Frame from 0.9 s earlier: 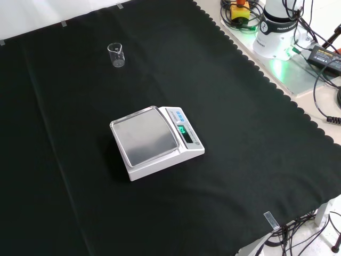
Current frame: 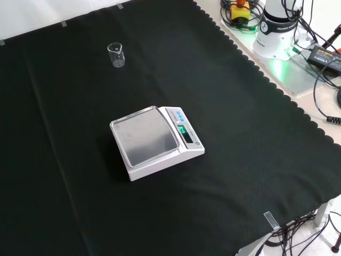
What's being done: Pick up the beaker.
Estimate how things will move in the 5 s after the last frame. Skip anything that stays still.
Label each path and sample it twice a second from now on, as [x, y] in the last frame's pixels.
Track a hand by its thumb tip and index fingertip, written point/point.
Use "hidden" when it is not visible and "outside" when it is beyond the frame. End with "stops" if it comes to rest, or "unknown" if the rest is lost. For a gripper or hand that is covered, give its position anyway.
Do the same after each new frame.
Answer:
robot hand: outside outside [143, 15]/[100, 3] [117, 20]/[80, 7] [102, 42]/[71, 29] [106, 47]/[78, 39] [113, 52]/[84, 44] [120, 57]/[93, 52] [125, 57]/[99, 54] [128, 55]/[104, 54] [127, 54]/[106, 51]

